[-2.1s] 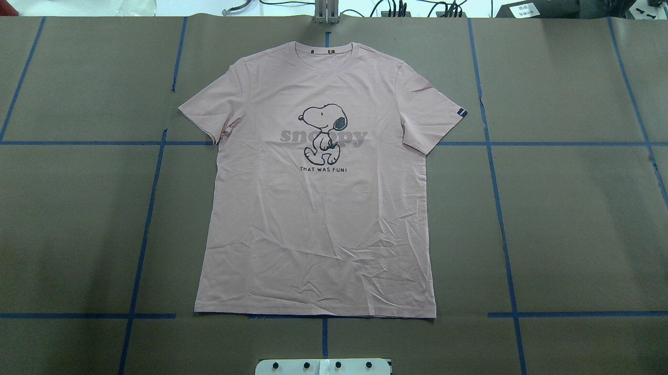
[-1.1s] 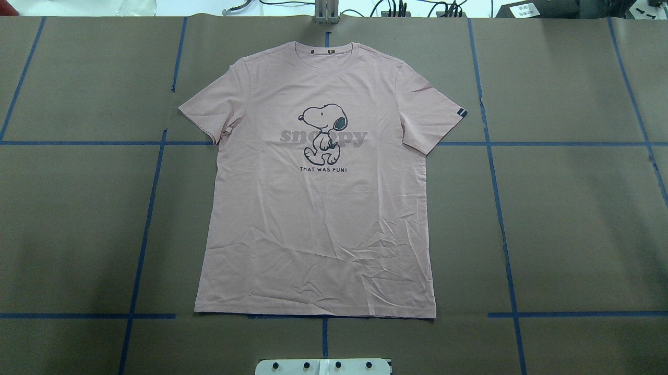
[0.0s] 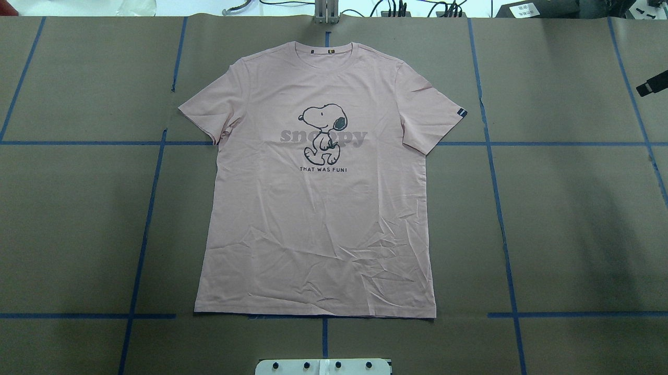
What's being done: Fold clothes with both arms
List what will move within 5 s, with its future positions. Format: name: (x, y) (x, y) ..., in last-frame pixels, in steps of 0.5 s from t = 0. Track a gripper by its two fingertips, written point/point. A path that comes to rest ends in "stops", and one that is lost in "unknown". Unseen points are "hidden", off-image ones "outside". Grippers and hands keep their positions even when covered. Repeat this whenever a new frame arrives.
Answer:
robot's right gripper: (639, 92)/outside (614, 68)/(651, 57) (529, 51)/(564, 49) (474, 74)/(496, 76) (452, 99)/(473, 100) (452, 105)/(472, 105) (450, 108)/(469, 108) (448, 111)/(466, 112) (456, 112)/(457, 112) (441, 101)/(442, 101) (395, 98)/(396, 98)

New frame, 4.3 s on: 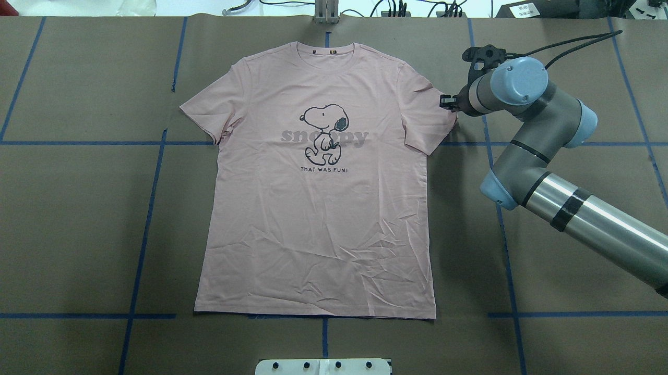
robot's left gripper: outside outside outside outside outside/(5, 73) (60, 67)/(91, 76) (135, 81)/(163, 85) (160, 99)/(183, 101) (169, 102)/(188, 103) (177, 105)/(194, 105) (179, 106)/(194, 107)
robot's right gripper: (451, 108)/(453, 108) (412, 95)/(413, 95) (385, 100)/(388, 100) (366, 96)/(391, 99) (380, 78)/(416, 79) (472, 62)/(508, 59) (509, 68)/(544, 62) (511, 69)/(546, 63) stops

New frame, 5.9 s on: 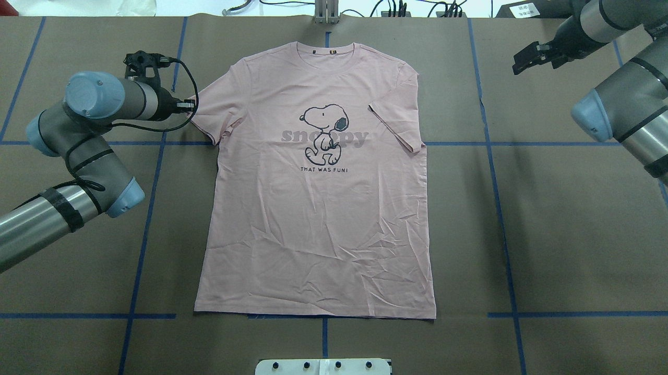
robot's left gripper: (190, 108)/(190, 108) (204, 97)/(205, 97) (241, 95)/(242, 95) (258, 99)/(261, 99) (250, 102)/(278, 100) (239, 149)/(278, 149) (231, 225)/(270, 224) (209, 290)/(237, 286) (193, 303)/(219, 299) (192, 304)/(215, 300) (195, 305)/(213, 302)
robot's right gripper: (514, 71)/(549, 65) (514, 71)/(549, 65) (513, 72)/(549, 66) (511, 72)/(547, 66) (490, 75)/(527, 73) (432, 150)/(471, 156) (414, 255)/(452, 264) (409, 297)/(445, 307) stops

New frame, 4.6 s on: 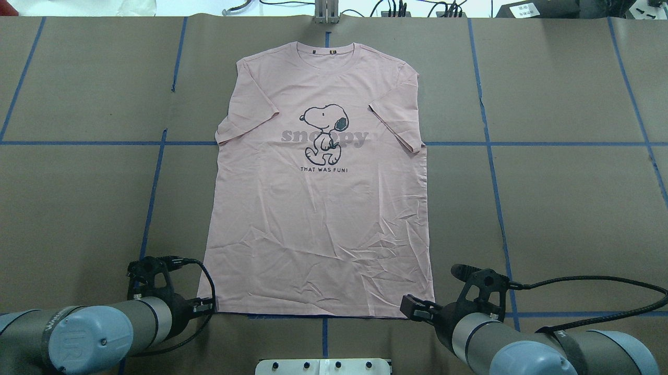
pink Snoopy T-shirt: (320, 184) (320, 184) (320, 184) (320, 184) (321, 186) (322, 195) (324, 205) (320, 225) (316, 231) (315, 199) (312, 190)
robot's left gripper: (193, 304)/(215, 300) (196, 305)/(213, 302) (205, 304)/(206, 304) (207, 304)/(208, 304) (209, 305)/(209, 305) (209, 305)/(210, 305) (210, 312)/(211, 312) (159, 353)/(160, 353) (182, 285)/(183, 285) (189, 161)/(190, 161) (202, 117)/(203, 117)
robot's right gripper: (408, 300)/(445, 309) (408, 300)/(445, 309) (408, 301)/(445, 310) (415, 308)/(440, 317) (421, 310)/(441, 317) (429, 311)/(430, 311) (436, 312)/(436, 313) (468, 337)/(469, 337) (452, 277)/(453, 277) (425, 192)/(426, 192) (409, 157)/(410, 157)

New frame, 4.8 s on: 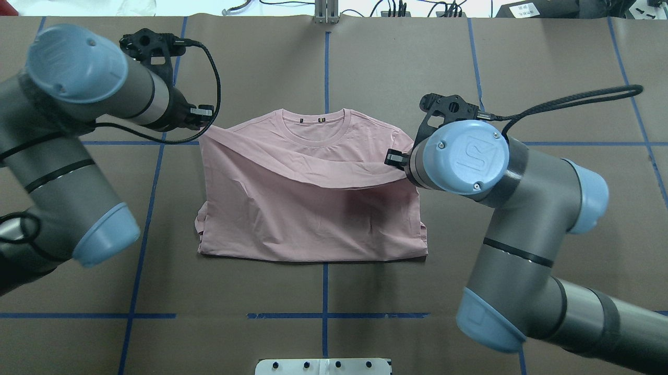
robot's left gripper: (197, 124)/(198, 124) (207, 114)/(208, 114) (209, 121)/(209, 121) (212, 127)/(213, 127) (213, 129)/(214, 129) (205, 127)/(223, 129) (175, 148)/(213, 151) (188, 213)/(215, 211) (198, 225)/(213, 223) (199, 233)/(214, 232) (204, 238)/(210, 237)
robot's right gripper: (412, 168)/(413, 168) (404, 136)/(405, 137) (407, 127)/(408, 127) (413, 122)/(414, 122) (415, 123)/(416, 123) (407, 118)/(426, 120) (413, 116)/(451, 116) stops

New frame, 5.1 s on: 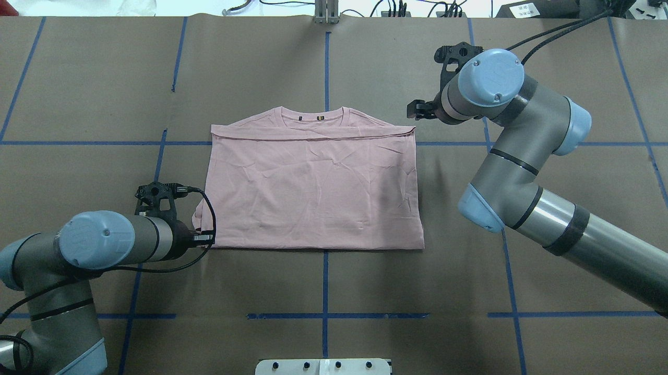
pink Snoopy T-shirt: (310, 184) (304, 183) (286, 168) (269, 152) (258, 145) (250, 141) (250, 141) (250, 141) (252, 141) (259, 144) (280, 159)
robot's left gripper: (204, 238)/(206, 238) (189, 224)/(189, 224) (169, 159)/(169, 159) (165, 92)/(166, 92) (153, 74)/(159, 76) (117, 55)/(147, 68) (114, 54)/(148, 68) (116, 57)/(150, 70) (117, 58)/(151, 71) (120, 61)/(154, 73) (124, 64)/(158, 76)
robot's right gripper: (417, 117)/(455, 117) (417, 117)/(455, 117) (417, 118)/(456, 118) (419, 119)/(457, 120) (414, 118)/(451, 120) (355, 113)/(387, 122) (318, 129)/(340, 137) (319, 138)/(338, 142) (327, 140)/(330, 141) (331, 141)/(332, 141) (358, 177)/(358, 177)

